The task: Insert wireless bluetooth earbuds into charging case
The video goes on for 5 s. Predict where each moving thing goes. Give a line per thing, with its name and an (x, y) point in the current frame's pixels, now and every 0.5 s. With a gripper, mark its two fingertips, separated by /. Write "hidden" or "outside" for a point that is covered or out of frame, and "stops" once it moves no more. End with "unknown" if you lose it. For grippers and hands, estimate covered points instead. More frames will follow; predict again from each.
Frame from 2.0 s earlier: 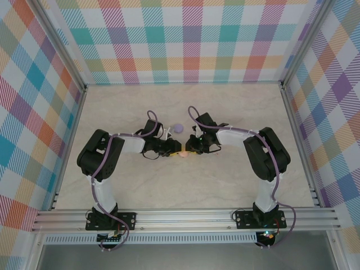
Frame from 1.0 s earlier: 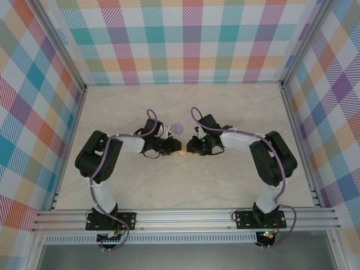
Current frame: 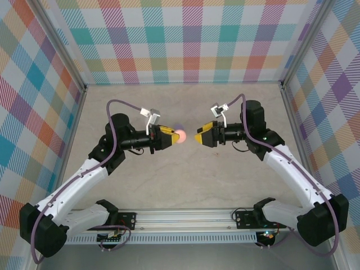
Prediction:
pink round charging case: (180, 136) (183, 140) (184, 141) (184, 142) (184, 142) (184, 143) (183, 140) (183, 143) (185, 143) (188, 143) (190, 143)
robot's left gripper: (176, 133)/(178, 136) (181, 136)/(182, 140) (182, 137)/(183, 141) (182, 138)/(183, 143) (184, 141)/(185, 146) (185, 142)/(185, 146) (182, 138)/(184, 143) (183, 140)/(184, 145) (182, 141)/(184, 146) (184, 144)/(185, 149) (190, 143)/(190, 147)
robot's right gripper: (195, 136)/(198, 130) (188, 140)/(190, 133) (186, 141)/(187, 137) (187, 140)/(187, 138) (186, 141)/(187, 139) (187, 142)/(188, 139) (193, 141)/(198, 133) (187, 144)/(193, 136) (187, 144)/(194, 135) (189, 147)/(194, 138) (195, 146)/(198, 138)

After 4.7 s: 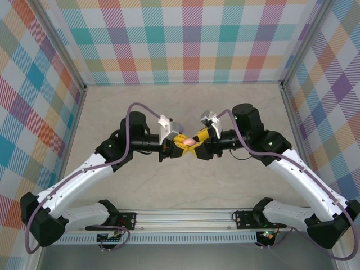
robot's right gripper: (191, 147)/(195, 137) (194, 148)/(196, 140) (195, 146)/(196, 143) (196, 142)/(197, 140) (196, 141)/(197, 139) (196, 142)/(197, 140) (196, 143)/(197, 140) (197, 144)/(201, 136) (192, 148)/(198, 138) (191, 145)/(198, 136) (193, 140)/(201, 131)

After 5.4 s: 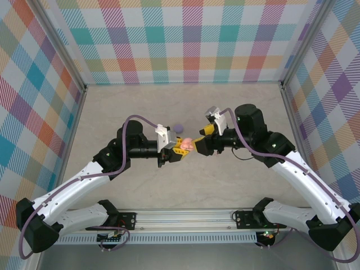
pink round charging case: (187, 145) (187, 146) (187, 147) (189, 145) (190, 142) (190, 139) (190, 142) (189, 146) (189, 143) (187, 139) (182, 138)
robot's left gripper: (187, 146)/(188, 151) (187, 143)/(188, 148) (188, 146)/(189, 151) (190, 146)/(190, 150) (191, 142)/(192, 147) (191, 139)/(192, 144) (191, 142)/(192, 146) (189, 148)/(190, 152) (189, 146)/(190, 150) (188, 141)/(189, 144) (181, 140)/(183, 144)
robot's right gripper: (194, 140)/(202, 131) (195, 142)/(203, 132) (191, 150)/(195, 141) (193, 147)/(195, 144) (194, 143)/(195, 140) (195, 140)/(196, 138) (194, 143)/(196, 137) (194, 141)/(199, 133) (194, 141)/(201, 131) (204, 132)/(217, 124) (213, 137)/(226, 136)

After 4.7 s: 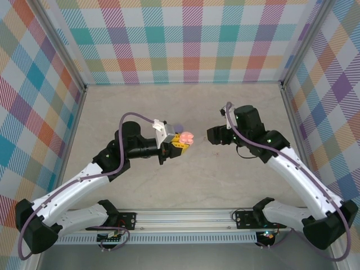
pink round charging case: (186, 138) (179, 138) (178, 139) (177, 139) (177, 140) (177, 140) (177, 140) (177, 139) (176, 138) (178, 139) (184, 139)
robot's left gripper: (186, 141)/(187, 144) (179, 141)/(180, 144) (177, 141)/(179, 144) (176, 142)/(178, 145) (176, 142)/(178, 145) (177, 142)/(178, 145) (177, 142)/(178, 145) (176, 142)/(178, 145) (174, 138)/(177, 140) (176, 143)/(178, 144) (182, 141)/(184, 143)
robot's right gripper: (211, 131)/(225, 127) (213, 143)/(224, 142) (205, 140)/(212, 138) (203, 137)/(210, 135) (204, 139)/(211, 136) (206, 138)/(210, 137) (208, 138)/(212, 136) (209, 137)/(212, 136) (213, 139)/(216, 139) (207, 134)/(209, 135) (203, 128)/(205, 128)

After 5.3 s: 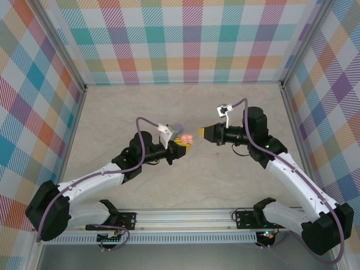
pink round charging case: (187, 140) (188, 136) stops
small pink earbud: (200, 137) (192, 136) (191, 135) (191, 135) (191, 135) (191, 134) hidden hidden (190, 136) stops
robot's left gripper: (186, 142)/(188, 144) (190, 138)/(191, 141) (192, 138)/(193, 141) (192, 138)/(194, 141) (193, 137)/(195, 140) (194, 136)/(195, 138) (193, 135)/(194, 137) (193, 136)/(195, 138) (190, 137)/(192, 139) stops
robot's right gripper: (200, 129)/(202, 128) (194, 134)/(195, 132) (192, 132)/(194, 130) (192, 130)/(195, 128) (192, 129)/(194, 127) (193, 128)/(195, 126) (193, 130)/(195, 127) (190, 132)/(194, 128) (197, 130)/(203, 126) (199, 135)/(201, 133) (197, 137)/(199, 135)

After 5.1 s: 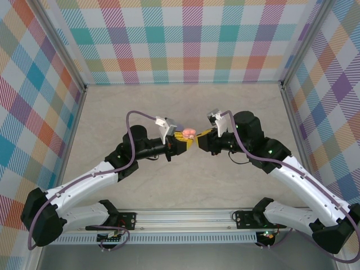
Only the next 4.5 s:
pink round charging case: (189, 134) (190, 136) (190, 136) (190, 136) (185, 137) (179, 137) stops
small pink earbud: (191, 136) (192, 137) hidden hidden (187, 138) (182, 139) stops
robot's left gripper: (189, 137)/(191, 140) (191, 138)/(192, 141) (191, 140)/(193, 142) (190, 139)/(192, 142) (185, 140)/(187, 142) (178, 140)/(180, 143) stops
robot's right gripper: (196, 137)/(199, 135) (193, 139)/(196, 137) (189, 139)/(191, 137) (196, 134)/(200, 131) (213, 137)/(221, 135) (214, 152)/(221, 152) (211, 158)/(216, 159) (211, 155)/(215, 155) (213, 153)/(218, 153) (216, 152)/(222, 152)

